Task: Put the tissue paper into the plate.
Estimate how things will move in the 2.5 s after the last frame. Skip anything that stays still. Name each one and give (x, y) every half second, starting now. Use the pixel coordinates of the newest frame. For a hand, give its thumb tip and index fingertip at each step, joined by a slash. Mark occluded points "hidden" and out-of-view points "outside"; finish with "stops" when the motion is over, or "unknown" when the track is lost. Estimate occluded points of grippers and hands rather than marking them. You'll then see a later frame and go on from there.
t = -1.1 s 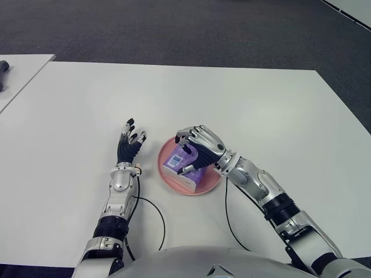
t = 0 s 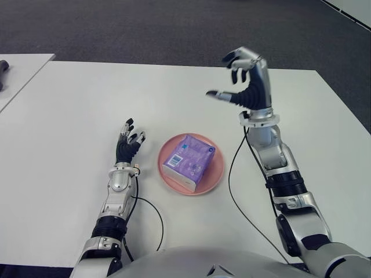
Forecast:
right robot hand: (208, 93)/(223, 60) (237, 64)/(259, 40) (242, 66)/(262, 54) (243, 98)/(248, 110) (239, 114)/(247, 114) (234, 130)/(246, 117)

